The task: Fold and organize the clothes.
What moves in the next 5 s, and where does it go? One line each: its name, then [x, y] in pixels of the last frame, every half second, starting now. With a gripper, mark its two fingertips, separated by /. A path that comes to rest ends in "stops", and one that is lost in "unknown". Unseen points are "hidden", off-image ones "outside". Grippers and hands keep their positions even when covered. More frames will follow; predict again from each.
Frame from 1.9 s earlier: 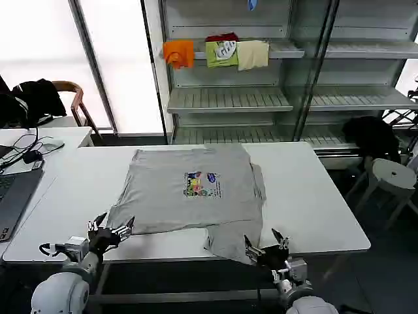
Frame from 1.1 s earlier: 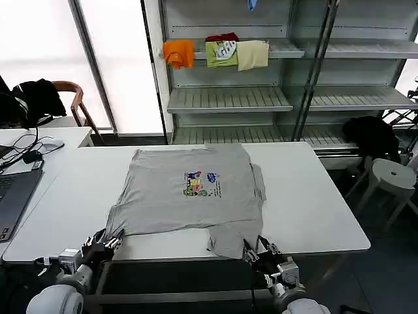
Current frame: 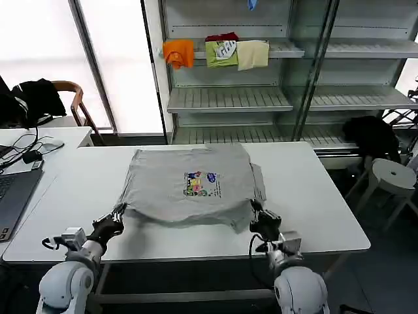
gray printed shirt: [194, 186] [195, 178] [195, 175] [194, 175] [194, 175] [194, 175] [194, 175] [194, 175] [195, 176] [191, 181] [189, 183]
robot's left gripper: [123, 202]/[123, 202] [124, 179]/[124, 179] [125, 176]/[125, 176] [118, 176]/[137, 172] [113, 175]/[132, 172] [112, 187]/[132, 186] [119, 190]/[129, 190] [127, 195]/[127, 195] [127, 195]/[127, 195] [120, 203]/[120, 203] [121, 206]/[121, 206]
robot's right gripper: [249, 186]/[249, 186] [241, 167]/[241, 167] [239, 165]/[239, 165] [233, 161]/[251, 158] [232, 161]/[251, 158] [244, 179]/[263, 176] [258, 190]/[258, 190] [259, 191]/[259, 191] [260, 194]/[260, 194] [251, 204]/[272, 200] [248, 192]/[268, 189]

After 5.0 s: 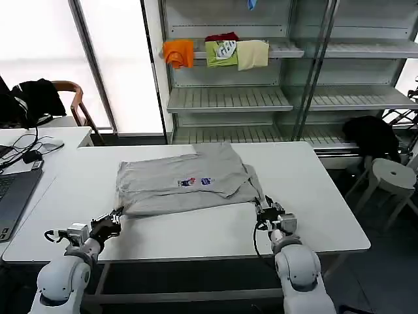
gray printed shirt: [189, 183] [189, 183] [190, 188] [191, 197] [192, 205] [189, 207] [186, 210] stops
robot's left gripper: [121, 206]/[121, 206] [122, 209]/[122, 209] [121, 210]/[121, 210] [115, 216]/[115, 216] [105, 232]/[105, 232] [90, 235]/[115, 235] [96, 202]/[120, 202] [116, 171]/[136, 171] [122, 171]/[141, 171] [119, 175]/[137, 176] [128, 180]/[129, 180]
robot's right gripper: [248, 192]/[268, 189] [255, 192]/[255, 192] [255, 195]/[255, 195] [261, 212]/[261, 212] [251, 229]/[274, 224] [256, 225]/[281, 220] [241, 185]/[263, 181] [230, 160]/[249, 156] [228, 166]/[245, 162] [230, 168]/[239, 165] [232, 172]/[232, 172]

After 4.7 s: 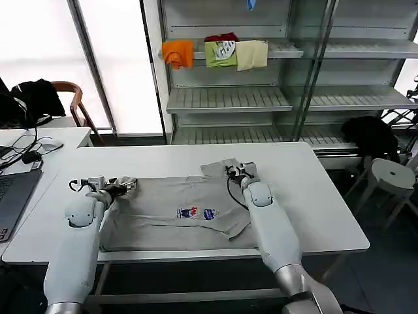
gray printed shirt: [185, 212] [184, 211] [184, 210] [183, 212] [182, 216] [182, 220] stops
robot's left gripper: [127, 178]/[128, 178] [129, 181]/[129, 182] [127, 178]/[128, 178] [124, 173]/[124, 173] [121, 188]/[121, 188] [118, 195]/[118, 195] [112, 202]/[130, 205] [106, 202]/[126, 205] [104, 210]/[118, 210] [112, 217]/[112, 217] [116, 216]/[116, 216]
robot's right gripper: [234, 169]/[234, 169] [232, 173]/[232, 173] [229, 167]/[229, 167] [225, 166]/[225, 166] [236, 181]/[236, 181] [240, 195]/[240, 195] [233, 207]/[254, 201] [246, 207]/[268, 200] [261, 181]/[285, 178] [266, 174]/[290, 173] [268, 173]/[292, 173]

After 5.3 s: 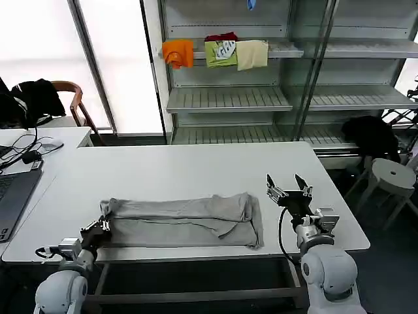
gray printed shirt: [182, 222] [124, 216] [122, 214] [138, 215] [143, 217] [144, 218] [144, 218] [144, 218] [144, 218] [144, 218] [135, 216]
robot's left gripper: [111, 212]/[111, 212] [57, 190]/[57, 190] [59, 174]/[59, 174] [137, 188]/[137, 188] [158, 197]/[178, 209] [173, 205]/[193, 215] [157, 192]/[179, 200] [108, 196]/[130, 198] [101, 208]/[122, 208] [116, 212]/[117, 212] [115, 212]/[115, 212]
robot's right gripper: [270, 172]/[294, 172] [267, 175]/[291, 175] [268, 179]/[291, 179] [268, 182]/[291, 182] [267, 184]/[290, 183] [266, 185]/[289, 184] [264, 184]/[287, 183] [260, 184]/[283, 183] stops

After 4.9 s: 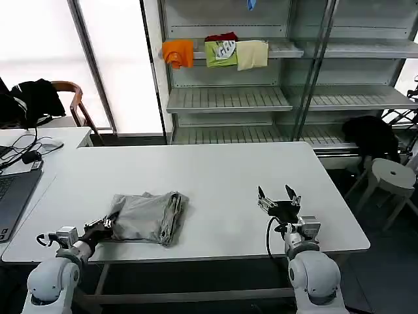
gray printed shirt: [144, 218] [100, 208] [50, 191] [57, 194] [102, 203] [147, 203] [168, 203] [169, 203] [169, 203] [169, 203] [180, 203]
robot's left gripper: [116, 212]/[116, 212] [91, 201]/[92, 201] [20, 164]/[24, 165] [45, 164]/[49, 166] [122, 185]/[125, 187] [172, 183]/[186, 190] [206, 185]/[227, 193] [182, 172]/[204, 178] [129, 183]/[152, 185] [108, 191]/[131, 190] [101, 194]/[124, 193]
robot's right gripper: [261, 184]/[284, 182] [261, 185]/[284, 184] [261, 186]/[284, 185] [270, 192]/[293, 192] [272, 193]/[295, 193] [267, 191]/[291, 191] [257, 190]/[279, 190] [216, 192]/[235, 193] [206, 199]/[207, 200] [206, 202]/[206, 202] [213, 202]/[213, 202]

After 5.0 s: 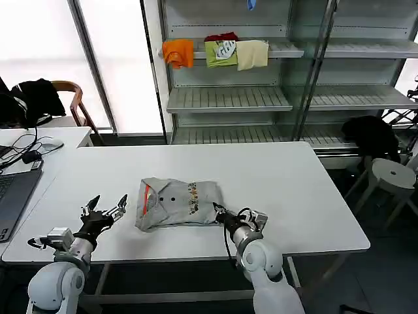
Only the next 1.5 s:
gray printed shirt: [180, 203] [211, 203] [217, 203] [217, 203]
robot's left gripper: [101, 194]/[124, 193] [105, 198]/[128, 197] [108, 199]/[131, 199] [114, 189]/[137, 190]
robot's right gripper: [213, 202]/[213, 202] [244, 201]/[244, 201] [249, 197]/[269, 199] [285, 195]/[308, 192]

